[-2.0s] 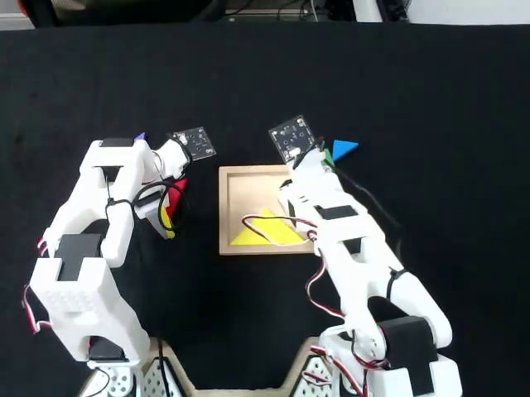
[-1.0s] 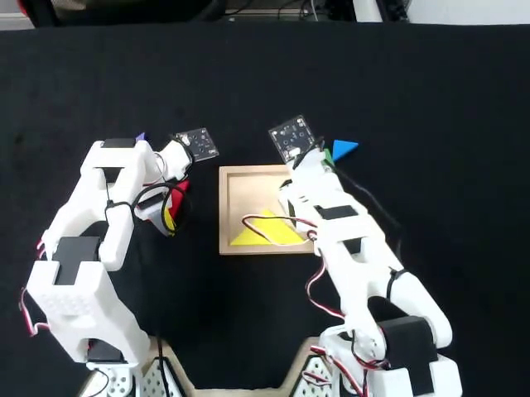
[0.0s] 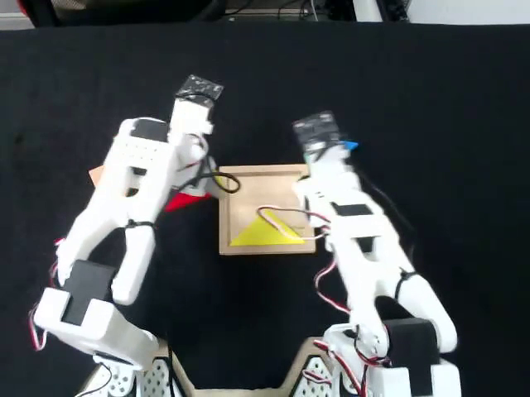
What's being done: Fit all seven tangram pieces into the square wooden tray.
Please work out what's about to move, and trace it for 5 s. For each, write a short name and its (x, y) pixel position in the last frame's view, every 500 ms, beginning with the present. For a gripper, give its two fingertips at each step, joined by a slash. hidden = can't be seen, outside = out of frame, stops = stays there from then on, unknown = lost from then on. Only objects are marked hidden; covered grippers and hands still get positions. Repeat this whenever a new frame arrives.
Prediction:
large red triangle: (182, 184) (226, 197) (238, 203) (241, 205) stops
orange parallelogram: hidden (113, 189) (113, 189) (113, 189) (113, 189) (113, 189) hidden (113, 189) (117, 189) (124, 192) (139, 199)
small tan triangle: (100, 175) (100, 175) (100, 175) (100, 175) (100, 175) (100, 175) hidden (100, 175) (107, 175) (121, 175) (142, 181)
left gripper: (171, 182)/(209, 192) (216, 196)/(251, 199) (227, 201)/(262, 202) (229, 193)/(274, 189) (231, 181)/(288, 172) (219, 173)/(274, 166) (108, 136)/(177, 125) (57, 169)/(93, 162) (78, 176)/(96, 172) (100, 180)/(112, 178) (118, 188)/(128, 186)
right gripper: (326, 220)/(338, 217) (353, 214)/(364, 214) stops

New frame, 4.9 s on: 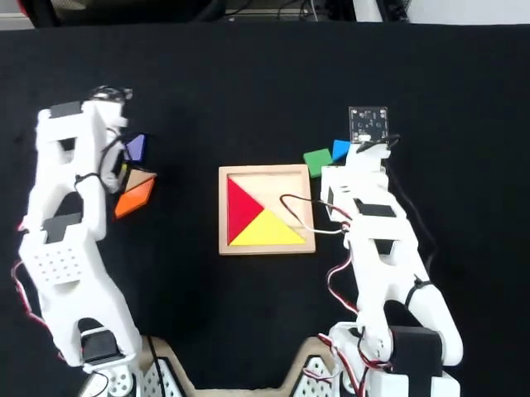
orange parallelogram: (134, 198) (159, 207) (171, 213) (181, 218) (181, 218) (181, 219) (181, 220) (182, 220) (184, 216) (239, 197) (287, 200)
small tan triangle: (137, 179) (159, 191) hidden hidden hidden hidden hidden hidden hidden hidden (137, 179)
left gripper: (112, 187)/(122, 184) (142, 194)/(152, 194) (160, 202)/(170, 204) (173, 205)/(185, 210) (168, 196)/(187, 205) (166, 213)/(195, 230) (169, 213)/(195, 232) (172, 212)/(194, 231) (175, 208)/(195, 226) (229, 193)/(253, 200) (275, 198)/(299, 200)
right gripper: (355, 213)/(367, 213) (352, 213)/(364, 213) (351, 213)/(363, 213) (350, 213)/(362, 213) (350, 213)/(362, 213) (350, 213)/(362, 213) (350, 213)/(362, 213) (350, 213)/(362, 213) (350, 213)/(362, 213) (376, 211)/(387, 214) (406, 208)/(417, 214)

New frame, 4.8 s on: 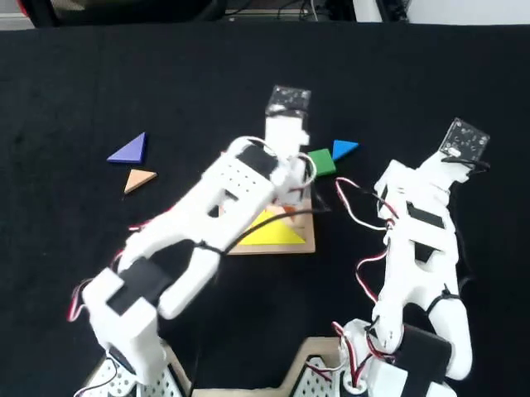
orange parallelogram: (284, 198) (291, 202) (293, 203) (292, 203) (293, 207) (294, 213) stops
left gripper: (272, 197)/(296, 198) (278, 201)/(303, 201) (179, 165)/(218, 155) (109, 170)/(149, 152) (109, 190)/(143, 169) (110, 189)/(145, 166) (112, 180)/(144, 163) (113, 165)/(142, 158) (114, 153)/(139, 155) (115, 148)/(138, 156) (121, 146)/(142, 164)
right gripper: (406, 208)/(417, 214) (406, 208)/(417, 214) (368, 194)/(379, 195) (316, 183)/(328, 180) (298, 188)/(309, 184) (297, 197)/(308, 193) (299, 199)/(310, 195) (302, 195)/(314, 191) (305, 192)/(317, 189) stops

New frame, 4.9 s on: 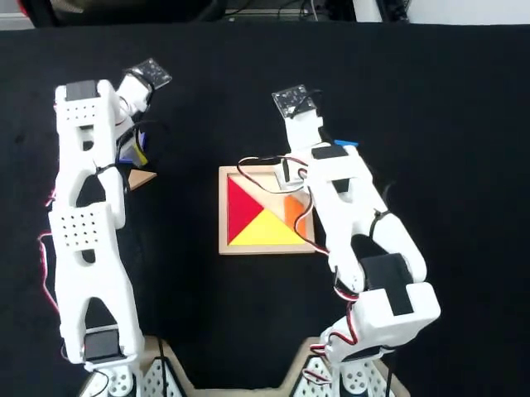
purple triangle: (132, 151) (132, 150) (132, 150) (155, 135) (179, 120) (206, 146) (257, 171) (284, 180) (290, 179) (292, 175) (294, 178)
left gripper: (121, 146)/(142, 164) (122, 146)/(143, 164) (123, 145)/(143, 164) (147, 130)/(169, 144) (170, 116)/(195, 124) (197, 143)/(225, 141) (247, 171)/(275, 160) (273, 180)/(301, 168) (280, 179)/(307, 167) (282, 176)/(309, 163) (282, 177)/(314, 167)
right gripper: (306, 192)/(317, 189) (306, 192)/(317, 189) (306, 192)/(317, 189) (326, 189)/(338, 188) (347, 187)/(359, 187) (366, 184)/(377, 186) (391, 184)/(401, 188) (396, 184)/(407, 189) stops

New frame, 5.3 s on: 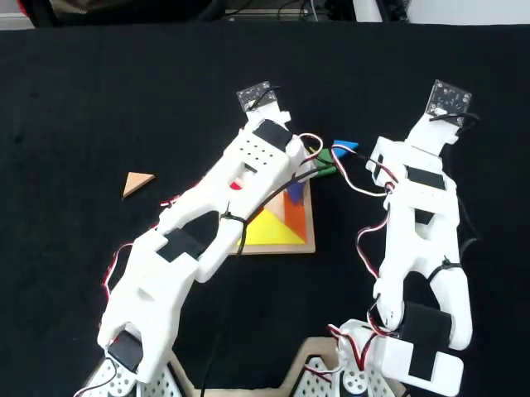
small tan triangle: (136, 182) (136, 182) (136, 182) (136, 182) (136, 182) (136, 182) (136, 182) (136, 182) (138, 181) (145, 179) (152, 177)
left gripper: (282, 178)/(317, 170) (165, 133)/(197, 123) (92, 131)/(115, 124) (85, 182)/(97, 182) (79, 180)/(91, 180) (79, 180)/(91, 180) (69, 171)/(81, 170) (69, 167)/(81, 165) (97, 178)/(109, 177) (109, 169)/(121, 167) (121, 159)/(132, 158)
right gripper: (396, 184)/(407, 189) (352, 180)/(364, 181) (320, 176)/(331, 174) (305, 174)/(317, 172) (298, 178)/(310, 175) (290, 179)/(301, 176) (283, 182)/(295, 178) (262, 187)/(273, 182) (250, 192)/(261, 187) (268, 185)/(279, 180) (286, 177)/(297, 173)

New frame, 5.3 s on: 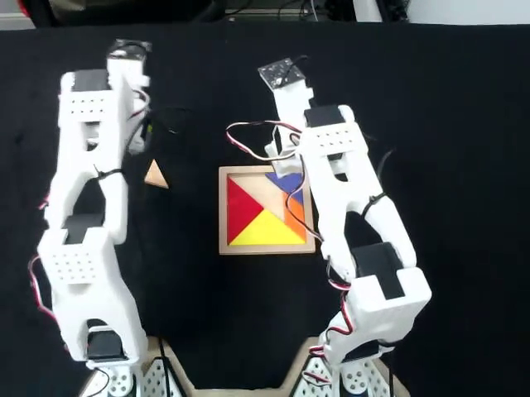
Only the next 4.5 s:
small tan triangle: (156, 176) (171, 196) (183, 212) (183, 212) (183, 212) hidden hidden (183, 212) stops
left gripper: (128, 154)/(139, 152) (154, 179)/(165, 178) (164, 205)/(175, 205) (108, 236)/(119, 232) (63, 260)/(75, 253) stops
right gripper: (296, 173)/(308, 169) (296, 175)/(308, 171) (286, 179)/(298, 175) (239, 194)/(252, 190) (194, 206)/(209, 204) (167, 208)/(189, 209) (167, 208)/(192, 210) (167, 208)/(194, 211) (170, 207)/(195, 212) (172, 206)/(195, 212)

